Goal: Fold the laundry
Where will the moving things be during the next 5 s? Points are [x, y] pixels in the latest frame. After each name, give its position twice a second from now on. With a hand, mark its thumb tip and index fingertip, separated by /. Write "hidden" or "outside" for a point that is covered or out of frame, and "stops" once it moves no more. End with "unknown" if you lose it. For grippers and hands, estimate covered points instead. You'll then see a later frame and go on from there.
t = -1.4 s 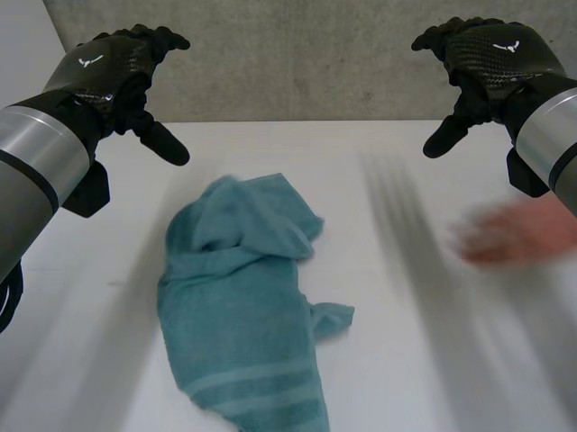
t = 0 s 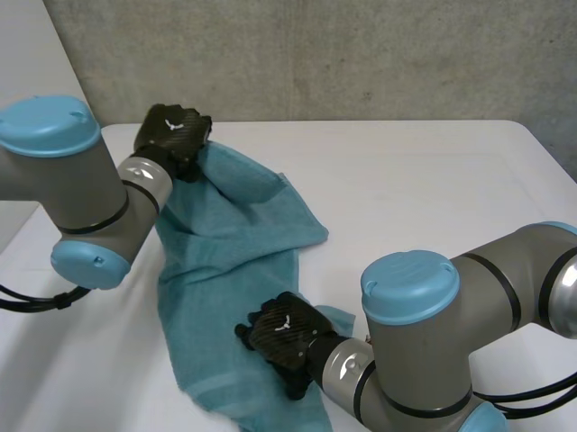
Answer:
teal towel: [241, 290] [227, 265] [212, 241] [198, 216] [183, 216] [189, 202] [265, 130] [277, 276] [292, 288] [313, 258] [277, 104]
left robot hand: [195, 175]/[207, 135] [167, 127]/[176, 95] [140, 79]/[144, 56] [113, 31]/[113, 16] [83, 24]/[86, 9] outside [110, 121]/[94, 97] [177, 265]/[170, 200] [268, 261]/[295, 186] [280, 245]/[298, 217] [207, 109]/[219, 66]
right robot hand: [294, 396]/[238, 331] [282, 372]/[240, 312] [270, 347]/[241, 293] [258, 323]/[243, 274] [332, 205]/[320, 190] [276, 277]/[268, 229] [378, 123]/[373, 90] [344, 265]/[318, 233] [356, 258]/[329, 224] [385, 197]/[362, 166] [392, 85]/[380, 58]

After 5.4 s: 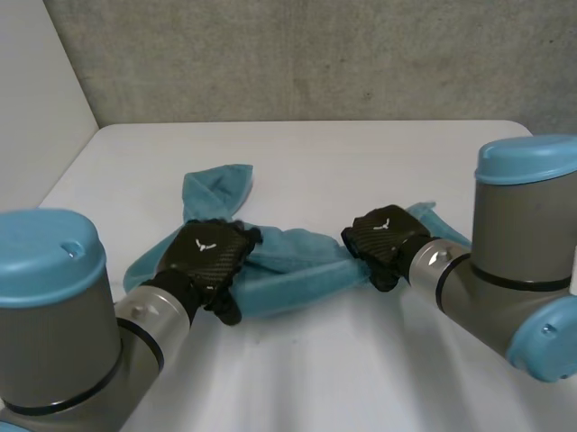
teal towel: [284, 252] [279, 261] [284, 261] [299, 265] [255, 227] [229, 227] [274, 222] [304, 172] [299, 135] [316, 207] [312, 201]
left robot hand: [234, 321]/[260, 239] [157, 292]/[174, 223] [162, 293]/[169, 273] [137, 231]/[140, 214] [100, 132]/[109, 112] [89, 108]/[96, 89] [114, 131]/[120, 112] [126, 140]/[131, 121] [118, 156]/[121, 137] [124, 230]/[127, 212] [114, 229]/[118, 210]
right robot hand: [375, 283]/[352, 253] [371, 282]/[353, 256] [378, 283]/[362, 257] [451, 261]/[434, 211] [449, 310]/[426, 256] [426, 266]/[417, 241] [458, 202]/[444, 183] [477, 153]/[457, 127] [464, 178]/[446, 141] [461, 284]/[451, 243] [483, 264]/[474, 232]

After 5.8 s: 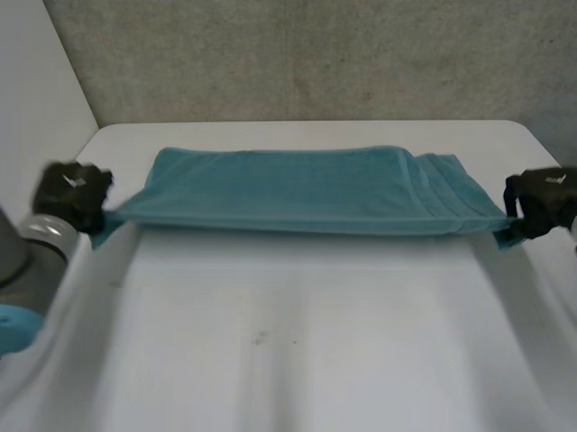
teal towel: [307, 192] [300, 237] [300, 255] [305, 255] [309, 255] [315, 236] [317, 234] [317, 234] [327, 235] [356, 237] [332, 240]
left robot hand: [99, 227]/[105, 207] [96, 227]/[103, 209] [87, 246]/[96, 228] [74, 278]/[85, 258] [61, 309]/[74, 288] [124, 218]/[134, 198] [147, 201]/[166, 143] [156, 223]/[171, 149] [162, 245]/[171, 164] [160, 244]/[169, 162] [158, 241]/[166, 159]
right robot hand: [518, 231]/[511, 214] [519, 237]/[507, 220] [529, 255]/[510, 237] [542, 281]/[518, 263] [556, 308]/[526, 288] [495, 224]/[478, 202] [484, 190]/[469, 129] [499, 222]/[487, 175] [528, 257]/[520, 235] [520, 212]/[510, 184] [336, 213]/[314, 180]

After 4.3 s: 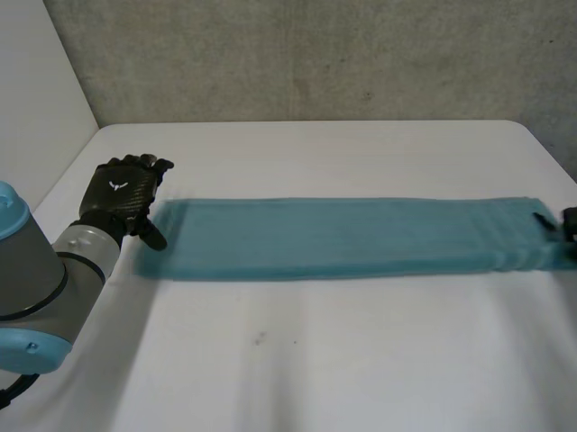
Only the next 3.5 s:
teal towel: [356, 238] [356, 236] [308, 245] [305, 244] [288, 244] [276, 247] [269, 249] [269, 249]
left robot hand: [162, 247]/[172, 165] [157, 240]/[165, 158] [173, 245]/[185, 164] [219, 256]/[240, 176] [178, 252]/[194, 172] [214, 267]/[221, 195] [203, 226]/[207, 143] [155, 150]/[160, 45]
right robot hand: [572, 255]/[565, 231] [442, 147]/[427, 112] [264, 280]/[234, 242] [391, 269]/[365, 207] [363, 221]/[340, 179] [327, 261]/[310, 208] [363, 221]/[356, 147] [449, 125]/[452, 29]

